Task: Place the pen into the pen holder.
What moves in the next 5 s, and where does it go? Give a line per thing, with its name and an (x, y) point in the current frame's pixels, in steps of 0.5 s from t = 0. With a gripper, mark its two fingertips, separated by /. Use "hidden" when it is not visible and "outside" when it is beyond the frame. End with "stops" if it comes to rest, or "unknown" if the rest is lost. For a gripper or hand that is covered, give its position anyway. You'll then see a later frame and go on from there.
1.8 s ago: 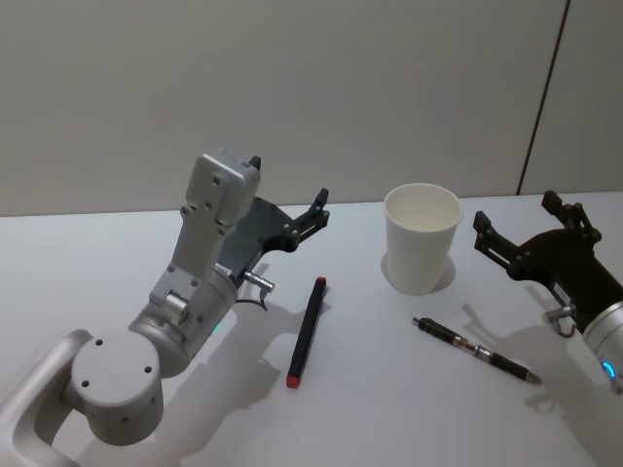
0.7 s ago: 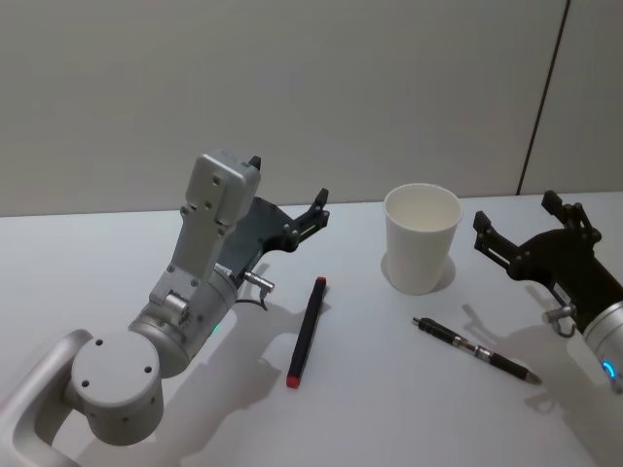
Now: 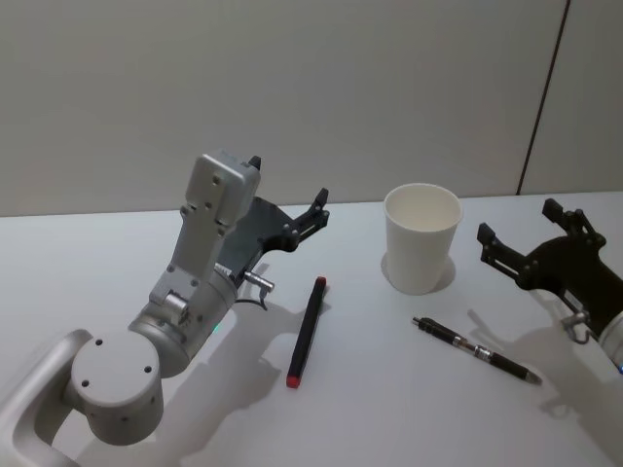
right gripper: (483, 227)/(549, 202) (494, 260)/(555, 228) (485, 304)/(539, 264) (476, 336)/(527, 293) (467, 350)/(517, 308) (459, 348)/(508, 314) (450, 348)/(498, 316) (442, 352)/(489, 317) (440, 353)/(487, 318) (440, 355)/(487, 319) (438, 358)/(484, 321)

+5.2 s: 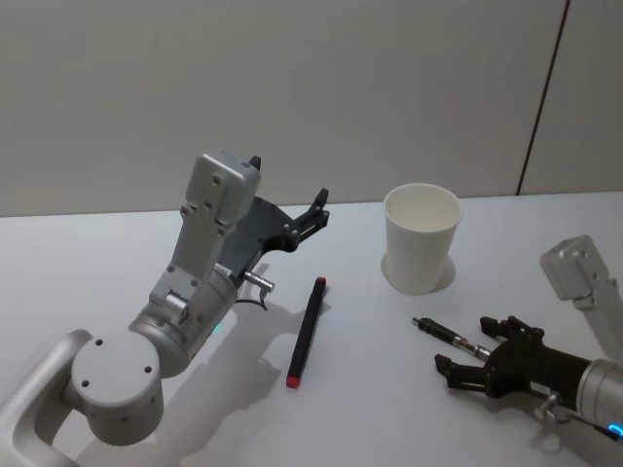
black and silver click pen: (477, 350) (477, 350) (477, 350) (477, 350) (477, 350) (476, 334) (474, 299) (476, 261) (477, 219) (462, 190) (449, 167)
right gripper: (437, 359)/(483, 322) (440, 356)/(477, 325) (444, 351)/(475, 326) (451, 345)/(473, 327) (460, 340)/(471, 331) (460, 324)/(471, 315) (461, 290)/(472, 281) (466, 253)/(479, 243) (468, 212)/(482, 201) (453, 183)/(467, 173) (440, 160)/(454, 151)

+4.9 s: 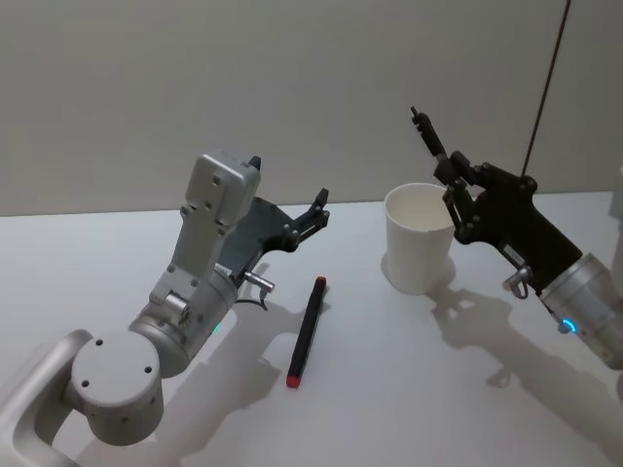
black and silver click pen: (451, 170) (440, 153) (429, 136) (424, 129) (416, 133) (409, 138) (412, 164) (413, 221) (413, 229) (412, 235) (413, 235)
right gripper: (442, 163)/(456, 155) (432, 145)/(446, 137) (422, 129)/(435, 123) (417, 122)/(430, 115) (408, 125)/(422, 119) (401, 131)/(414, 124) (402, 144)/(418, 136) (395, 155)/(428, 136) (391, 160)/(443, 131) (399, 160)/(465, 127) (424, 168)/(491, 139)

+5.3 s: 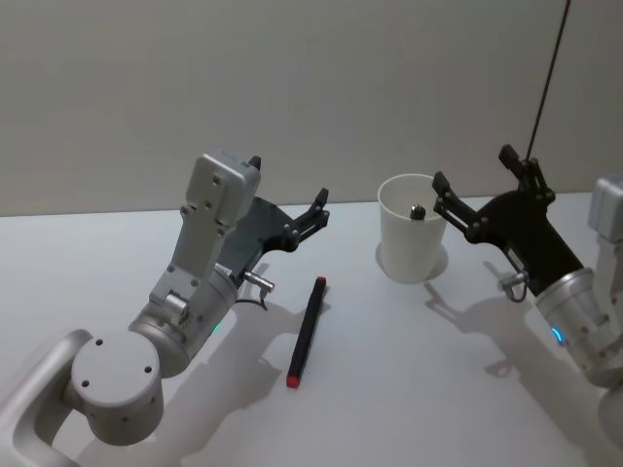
left gripper: (256, 159)/(324, 191) (256, 159)/(324, 191) (256, 159)/(324, 191) (256, 159)/(324, 191) (258, 162)/(326, 194) (257, 181)/(325, 213) (264, 210)/(332, 241) (274, 240)/(342, 270) (282, 266)/(349, 295) (283, 279)/(349, 306) (283, 292)/(349, 318)
right gripper: (439, 175)/(506, 148) (451, 183)/(519, 158) (475, 206)/(544, 185) (480, 214)/(549, 194) stops

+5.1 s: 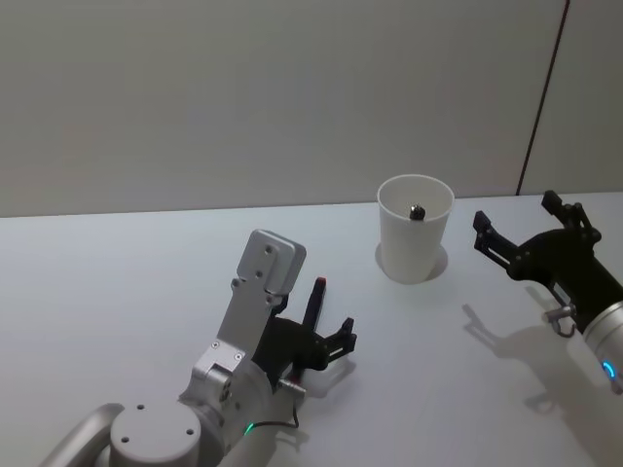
black marker with red ends: (307, 332) (307, 332) (307, 332) (307, 332) (307, 332) (307, 332) (307, 332) (307, 332) (309, 331) (310, 327) (302, 306)
left gripper: (283, 295)/(349, 320) (277, 305)/(343, 327) (270, 313)/(336, 332) (272, 316)/(338, 335) (275, 314)/(342, 333) (278, 315)/(346, 333) (278, 317)/(344, 333) (285, 319)/(335, 331) (296, 322)/(323, 329) (299, 320)/(317, 325) (292, 300)/(310, 305)

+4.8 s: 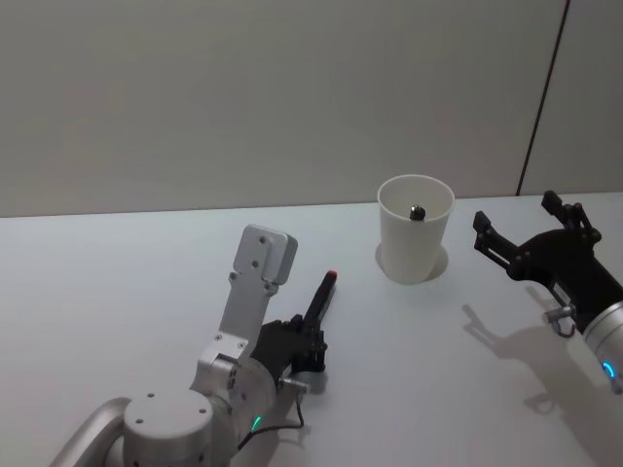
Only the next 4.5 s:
black marker with red ends: (309, 323) (293, 281) (287, 234) (315, 204) (360, 208) (385, 226) (401, 233) (421, 233) (430, 234) (433, 234)
left gripper: (298, 316)/(315, 321) (282, 276)/(301, 281) (274, 233)/(293, 238) (300, 206)/(320, 214) (344, 207)/(363, 220) (370, 223)/(388, 240) (386, 228)/(404, 247) (405, 229)/(422, 249) (414, 229)/(430, 250) (417, 229)/(433, 250)
right gripper: (480, 214)/(549, 194) (480, 214)/(549, 194) (480, 214)/(549, 194) (480, 214)/(549, 194) (480, 214)/(549, 194) (480, 214)/(549, 194) (480, 214)/(549, 194) (480, 214)/(549, 194) (479, 214)/(548, 192) (500, 225)/(568, 199)

